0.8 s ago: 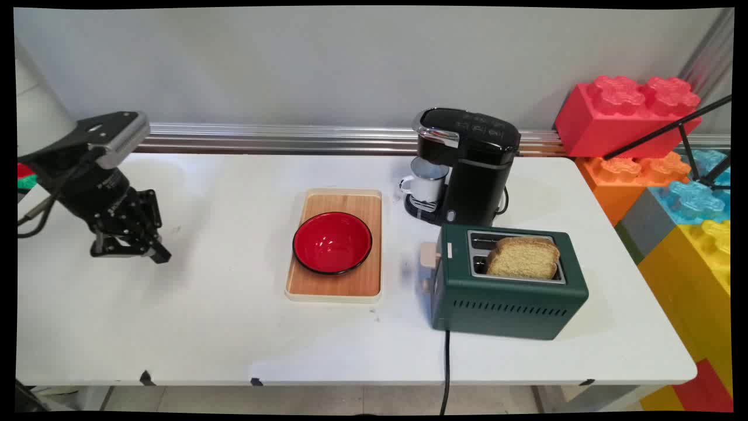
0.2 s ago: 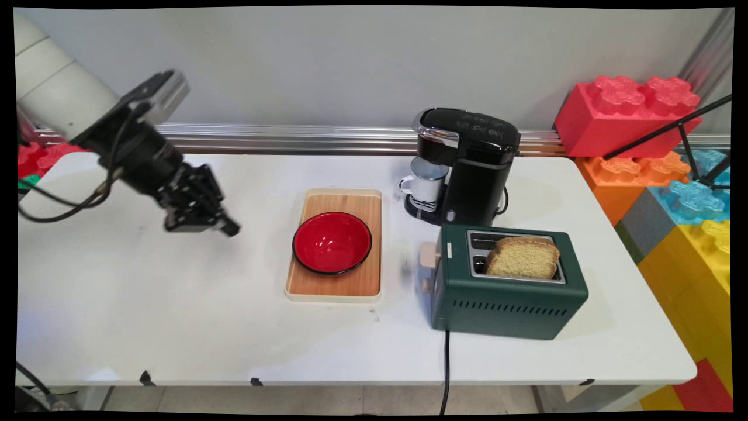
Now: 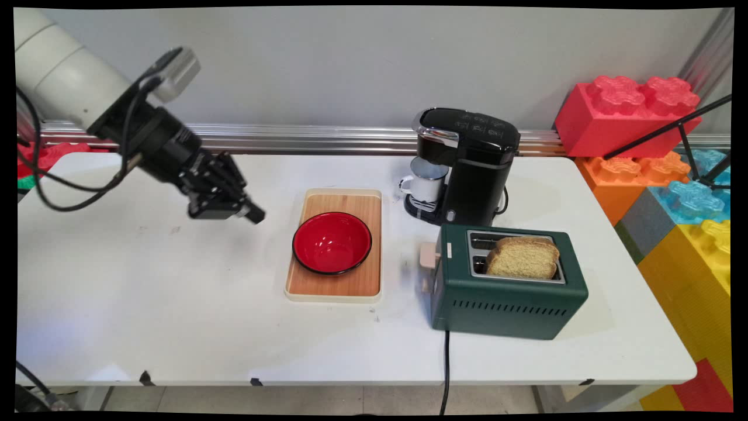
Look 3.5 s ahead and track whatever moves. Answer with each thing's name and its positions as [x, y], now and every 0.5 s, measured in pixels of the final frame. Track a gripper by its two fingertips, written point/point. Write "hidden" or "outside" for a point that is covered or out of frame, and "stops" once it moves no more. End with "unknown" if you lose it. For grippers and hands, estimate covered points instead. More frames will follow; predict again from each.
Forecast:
black robot gripper: [258, 221]/[263, 215] [297, 211]/[301, 204] [349, 218]/[354, 210] [384, 229]/[389, 222] [415, 241]/[420, 234] [426, 251]/[431, 244] [430, 257]/[435, 250] [427, 266]/[432, 259]

